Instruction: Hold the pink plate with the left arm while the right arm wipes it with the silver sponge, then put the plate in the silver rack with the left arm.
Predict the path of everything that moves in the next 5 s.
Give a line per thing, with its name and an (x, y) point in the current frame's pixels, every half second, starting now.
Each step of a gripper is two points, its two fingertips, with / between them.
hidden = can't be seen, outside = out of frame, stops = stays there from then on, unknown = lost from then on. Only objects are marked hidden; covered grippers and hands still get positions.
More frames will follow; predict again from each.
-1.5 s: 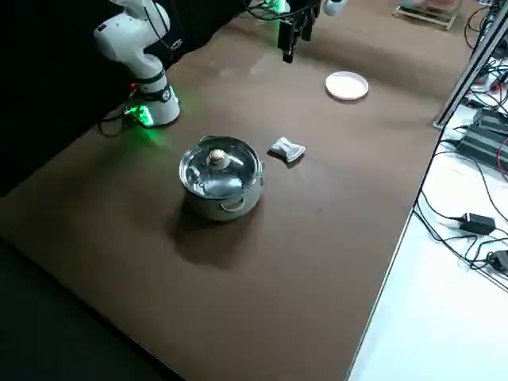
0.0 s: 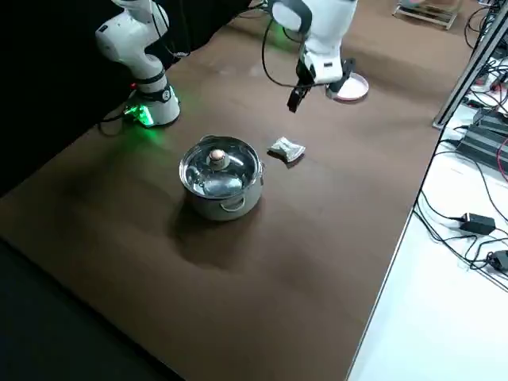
silver sponge: (287, 149) (287, 149) (287, 149) (287, 149) (286, 148) (284, 147) (286, 144) (287, 140) (311, 116) (336, 92) (338, 85)
robot's left gripper: outside (386, 14)/(389, 7) (378, 34)/(380, 27) (365, 59)/(367, 52) (362, 70)/(366, 63) (360, 73)/(363, 67) (357, 72)/(360, 69) (352, 74)/(355, 71) (352, 76)/(354, 75) stops
robot's right gripper: (294, 106)/(307, 86) (281, 130)/(294, 115) (286, 147)/(297, 135) (286, 147)/(294, 138) (283, 149)/(290, 141) (283, 144)/(284, 144) (284, 141)/(284, 140) (287, 139)/(287, 138) (306, 113)/(307, 112) (335, 86)/(336, 86) (341, 84)/(341, 83)

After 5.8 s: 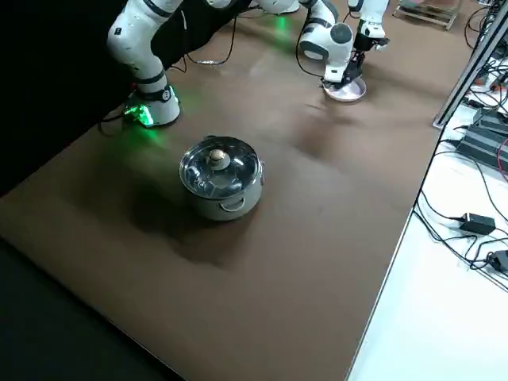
pink plate: (345, 87) (345, 87) (345, 87) (345, 87) (345, 87) (345, 87) (345, 87) (347, 87) (349, 86) (365, 64) (388, 25)
silver sponge: (335, 85) (339, 86) (343, 88) (344, 88) (344, 88) (343, 88) (339, 84) (313, 103) (285, 126) (277, 140) (277, 146)
robot's left gripper: (352, 76)/(353, 75) (352, 76)/(353, 75) (352, 76)/(353, 75) (352, 76)/(353, 75) (352, 76)/(353, 75) (352, 76)/(352, 76) (352, 76)/(353, 75) (353, 75)/(353, 75) (355, 75)/(355, 75) (367, 60)/(367, 60) (397, 7)/(397, 7)
robot's right gripper: (333, 83)/(334, 83) (348, 86)/(349, 86) (352, 93)/(353, 93) (345, 91)/(345, 90) (342, 82)/(343, 81) (352, 94)/(352, 93) (340, 84)/(341, 84) (318, 95)/(318, 95) (287, 126)/(287, 126) (278, 141)/(279, 140) (276, 142)/(285, 131)

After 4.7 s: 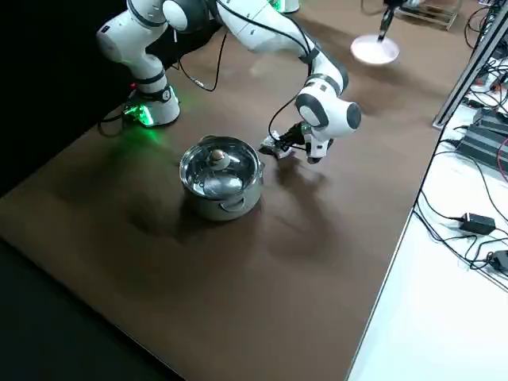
pink plate: (375, 50) (399, 4) hidden hidden hidden hidden hidden hidden hidden hidden hidden
robot's left gripper: (382, 36)/(382, 36) outside outside outside outside outside outside outside outside outside outside
robot's right gripper: (277, 143)/(281, 138) (282, 127)/(294, 110) (292, 88)/(309, 69) (288, 50)/(307, 32) (283, 57)/(301, 39) stops

